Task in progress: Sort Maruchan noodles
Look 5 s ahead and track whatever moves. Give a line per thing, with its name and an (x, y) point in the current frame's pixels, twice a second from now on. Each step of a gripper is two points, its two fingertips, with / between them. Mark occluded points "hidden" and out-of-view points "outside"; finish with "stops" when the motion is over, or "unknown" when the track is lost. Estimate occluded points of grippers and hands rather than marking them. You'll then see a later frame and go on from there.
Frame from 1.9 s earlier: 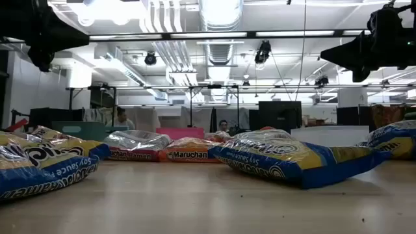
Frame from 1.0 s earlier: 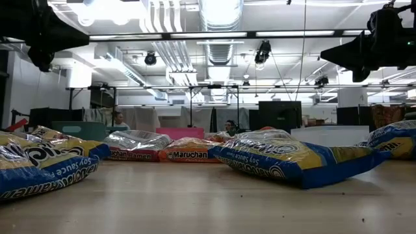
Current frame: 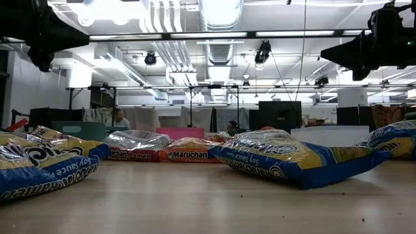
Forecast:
robot's left gripper: (90, 41)/(90, 38) (90, 42)/(90, 40) (91, 33)/(91, 30) outside outside outside (193, 42)/(194, 40) (210, 78)/(211, 76) (209, 68)/(210, 66) (179, 12)/(180, 10) outside
robot's right gripper: (318, 63)/(318, 63) (314, 33)/(314, 33) (299, 10)/(299, 10) outside (264, 21)/(264, 21) (240, 36)/(240, 36) (240, 63)/(240, 63) (288, 86)/(288, 86) (250, 92)/(251, 92) (218, 102)/(224, 107) (222, 134)/(228, 132)

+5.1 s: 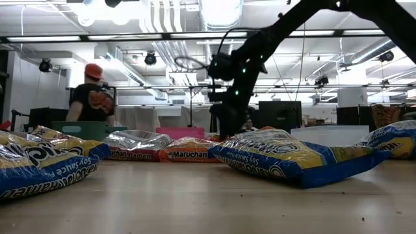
orange ramen packet: (228, 144) (229, 144) (230, 120) (242, 90) (271, 72) (294, 79) (316, 95) (328, 106) (338, 115) (348, 125) (347, 126)
translucent white bin: (330, 140) (330, 140) (330, 140) (330, 140) (330, 140) (330, 140) (330, 140) (333, 140) (336, 140) stops
robot's right gripper: (224, 141)/(231, 138) (228, 148)/(232, 146) (229, 123)/(229, 123) (251, 75)/(251, 75) (274, 64)/(274, 64) (302, 72)/(302, 72) (324, 86)/(324, 86) (333, 92)/(333, 92) (352, 100)/(352, 100) (348, 110)/(349, 111) (355, 103)/(357, 106)

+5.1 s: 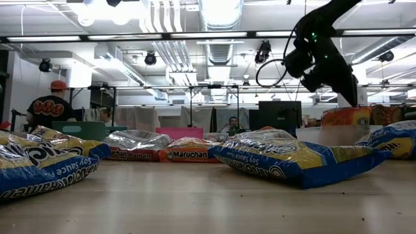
red ramen packet: (136, 146) (136, 146) (136, 146) (136, 146) (136, 146) (138, 145) (174, 142) stops
robot's left gripper: outside (166, 16)/(167, 14) (167, 54)/(168, 52) (149, 106)/(150, 103) (143, 141)/(143, 139) (147, 134)/(147, 134) (178, 60)/(178, 60) (171, 77)/(171, 75) (168, 121)/(166, 118) (171, 133)/(171, 133) (166, 142)/(167, 142)
robot's right gripper: (352, 100)/(354, 102) (299, 75)/(307, 80) (269, 60)/(275, 67) (268, 58)/(274, 65) (268, 56)/(275, 63) (265, 55)/(272, 62) (265, 55)/(272, 62) (265, 55)/(271, 62) (263, 57)/(270, 64) stops

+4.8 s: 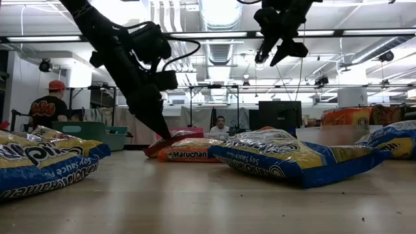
red ramen packet: (174, 144) (170, 144) (170, 138) (189, 88) (190, 85) (188, 104) (186, 114) (184, 119) (181, 127) (179, 134) (178, 135)
robot's left gripper: (169, 138)/(169, 138) (163, 146)/(165, 146) (165, 134)/(165, 134) (182, 71)/(182, 71) (186, 68)/(186, 68) (183, 95)/(183, 94) (182, 99)/(182, 99) (181, 101)/(181, 100) (179, 105)/(179, 104) (176, 109)/(177, 107) (178, 94)/(179, 92)

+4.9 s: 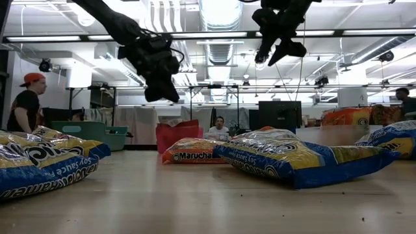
robot's left gripper: (177, 99)/(178, 97) (182, 73)/(182, 70) (176, 43)/(176, 40) (171, 35)/(171, 33) (173, 32)/(174, 30) (178, 25)/(179, 22) (180, 22)/(180, 19) (183, 13)/(184, 9) (178, 23)/(179, 19) (182, 54)/(183, 50) (186, 48)/(187, 44)
robot's right gripper: (260, 58)/(268, 65) (244, 61)/(252, 68) (240, 100)/(250, 105) (251, 135)/(260, 135) (257, 144)/(259, 144) (251, 107)/(251, 107) (249, 75)/(249, 75) (265, 132)/(265, 132) (222, 112)/(222, 112) (240, 106)/(240, 106) (240, 118)/(252, 126)

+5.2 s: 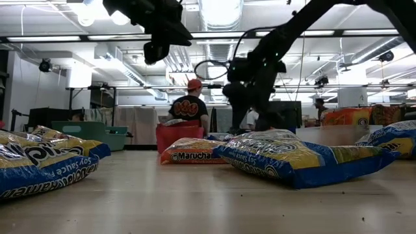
blue and yellow ramen packet: (233, 144) (232, 144) (226, 141) (224, 118) (224, 60) (228, 43) (228, 40) (225, 34) (203, 45) (149, 80) (106, 107)
robot's left gripper: (190, 43)/(191, 39) (194, 38)/(195, 35) (202, 27)/(203, 23) (206, 21)/(206, 17) (204, 30)/(207, 12) (213, 39)/(216, 17) (221, 38)/(223, 17) (221, 23)/(221, 22) (206, 26)/(206, 25) (131, 74)/(131, 74) (110, 103)/(111, 103)
robot's right gripper: (236, 131)/(253, 142) (224, 137)/(239, 154) (230, 145)/(232, 148) (225, 103)/(225, 103) (228, 41)/(228, 41) (231, 28)/(231, 28) (227, 23)/(227, 23) (226, 23)/(226, 24) (224, 16)/(227, 27) (224, 16)/(230, 28) (224, 19)/(229, 30)

